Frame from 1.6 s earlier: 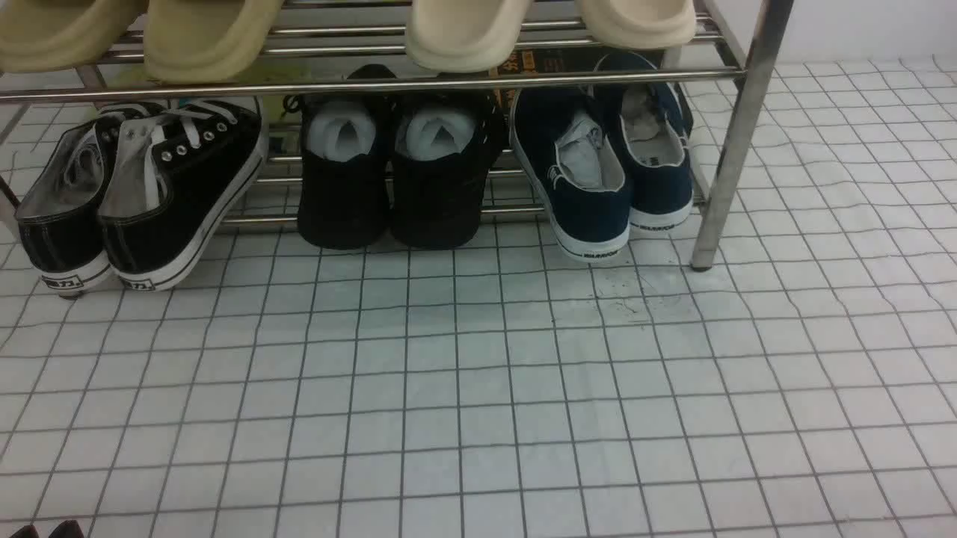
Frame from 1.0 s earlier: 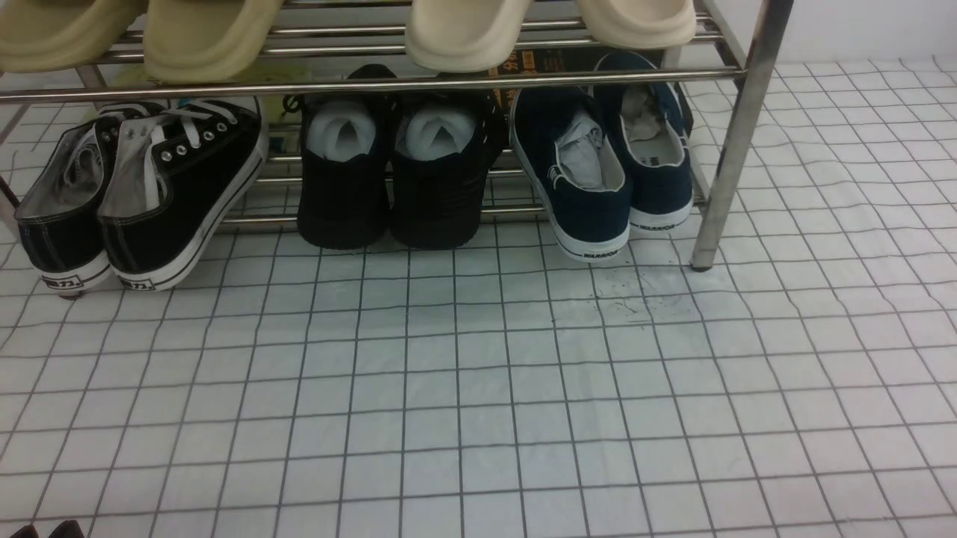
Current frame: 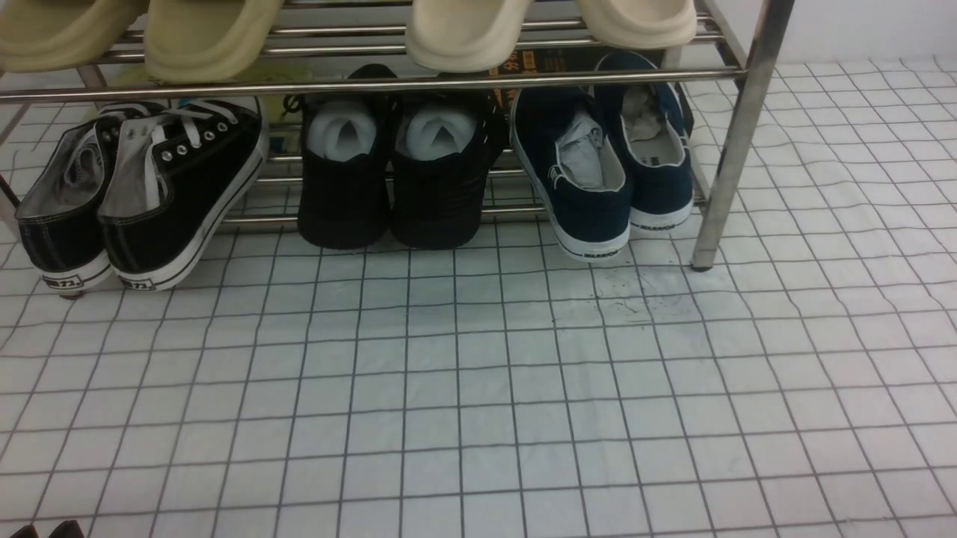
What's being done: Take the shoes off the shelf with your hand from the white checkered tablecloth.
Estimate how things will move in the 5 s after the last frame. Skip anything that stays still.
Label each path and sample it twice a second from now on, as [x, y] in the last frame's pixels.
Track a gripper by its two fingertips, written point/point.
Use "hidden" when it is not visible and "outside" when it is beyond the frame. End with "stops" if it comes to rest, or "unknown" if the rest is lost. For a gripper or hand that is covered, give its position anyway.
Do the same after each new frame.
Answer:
navy slip-on shoe: [571, 169] [571, 169] [571, 169] [571, 169] [571, 169] [571, 169] [578, 171] [627, 213] [637, 322] [596, 351] [582, 355]
robot's right gripper: outside outside outside [706, 340]/[709, 339] [569, 189]/[598, 176] [532, 198]/[575, 174] [556, 211]/[560, 208] [606, 233]/[612, 230] [621, 394]/[626, 391] [553, 389]/[559, 386] [543, 385]/[556, 381]

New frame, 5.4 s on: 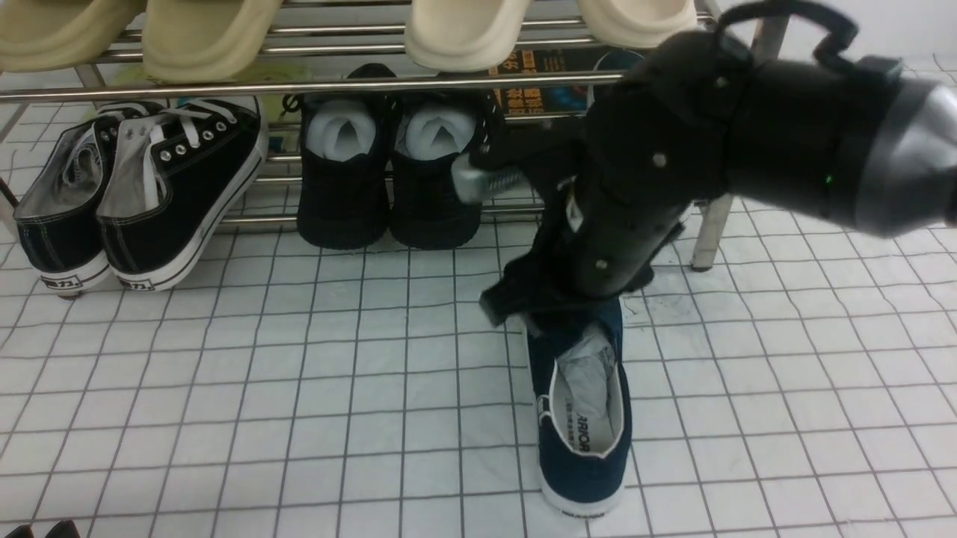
navy slip-on shoe: [644, 140] [644, 140] [644, 140] [652, 163] [709, 269] [705, 316] [701, 377] [686, 381] stops
robot's right gripper: [532, 329]/[580, 306] [597, 174]/[643, 158] [597, 187]/[636, 163] [643, 177]/[649, 174] [713, 287]/[719, 284] [711, 370]/[717, 367] [698, 429]/[704, 427] [658, 423]/[680, 417] [670, 334]/[709, 317] [873, 276]/[873, 276] [945, 392]/[945, 392]

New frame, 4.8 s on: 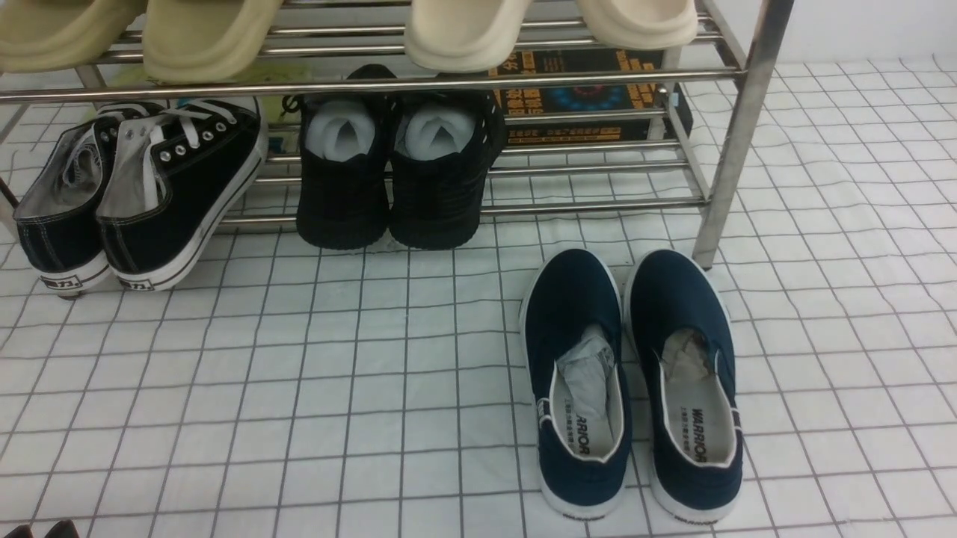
robot's right gripper: outside [885, 374]/[886, 373] [885, 360]/[887, 359] [885, 360]/[888, 359] outside outside outside outside outside outside outside

